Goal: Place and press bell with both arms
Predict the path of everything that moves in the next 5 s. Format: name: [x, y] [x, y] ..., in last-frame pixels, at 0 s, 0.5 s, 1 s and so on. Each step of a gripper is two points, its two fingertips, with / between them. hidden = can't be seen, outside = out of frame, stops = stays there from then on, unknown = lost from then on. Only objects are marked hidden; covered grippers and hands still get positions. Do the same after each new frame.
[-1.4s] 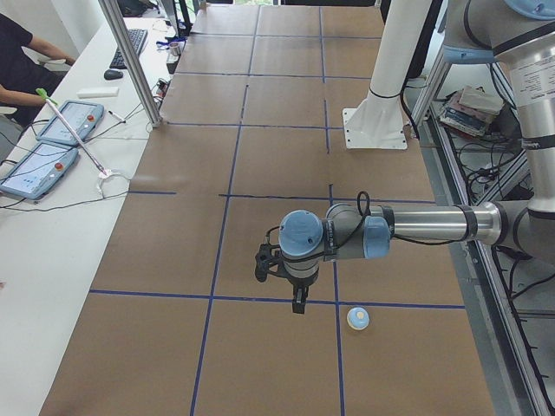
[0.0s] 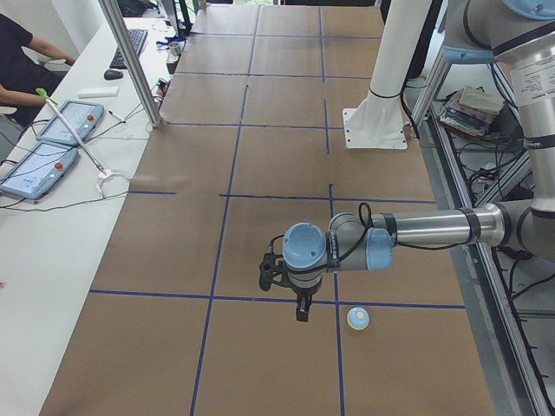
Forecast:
robot's left gripper: [304, 313]/[308, 281] [313, 319]/[316, 288] [326, 325]/[331, 296] [335, 335]/[341, 307] [346, 333]/[349, 304] [356, 327]/[356, 299] [363, 331]/[362, 302] [359, 331]/[359, 303] [360, 331]/[360, 304] [353, 316]/[354, 297] [312, 247]/[313, 230]

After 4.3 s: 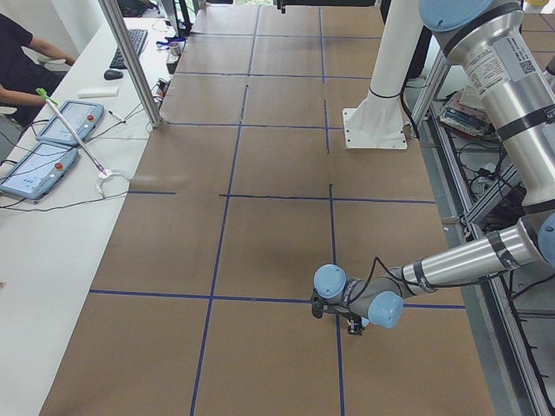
small blue and white bell: [357, 318] hidden hidden hidden [265, 134] [255, 127] stops
robot's left gripper: [359, 326]/[360, 306] [330, 276]/[332, 259] [296, 204]/[296, 188] [276, 153]/[275, 140] [263, 138]/[263, 128] [256, 133]/[257, 123] [253, 129]/[254, 120] [253, 129]/[254, 120] [253, 130]/[254, 120] [252, 130]/[254, 118] [248, 120]/[249, 106]

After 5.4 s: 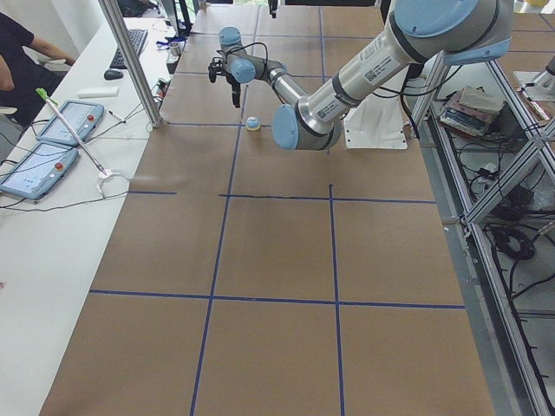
robot's left gripper: [236, 106]/[237, 91] [240, 112]/[241, 95] [247, 126]/[248, 107] [247, 142]/[247, 123] [248, 157]/[249, 137] [248, 156]/[250, 136] [249, 155]/[250, 135] [249, 154]/[251, 134] [251, 155]/[253, 135] [252, 168]/[255, 148] [251, 203]/[259, 182]
robot's right gripper: [271, 23]/[269, 19] [254, 43]/[255, 39] [251, 82]/[254, 76] [248, 107]/[251, 104] [248, 114]/[248, 114] [250, 116]/[250, 116] [251, 119]/[251, 119] [252, 120]/[252, 120] [246, 105]/[246, 105] [252, 64]/[252, 64] [256, 25]/[257, 23]

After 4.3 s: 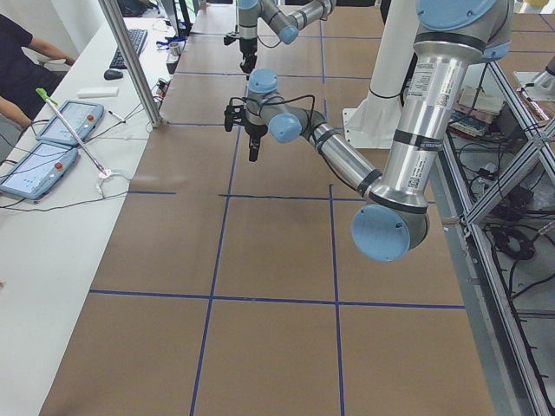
robot's left gripper: [252, 161]/[254, 141] [252, 187]/[258, 167] [251, 230]/[262, 207] [263, 268]/[276, 242] [279, 291]/[287, 261] [284, 289]/[289, 259] [285, 288]/[290, 258] [286, 291]/[291, 260] [286, 290]/[291, 260] [286, 288]/[291, 258] [284, 286]/[289, 255]
robot's right gripper: [249, 82]/[249, 82] [254, 37]/[255, 37] [263, 10]/[265, 5] [278, 1]/outside [284, 2]/outside [286, 4]/outside [287, 9]/[285, 2] stops

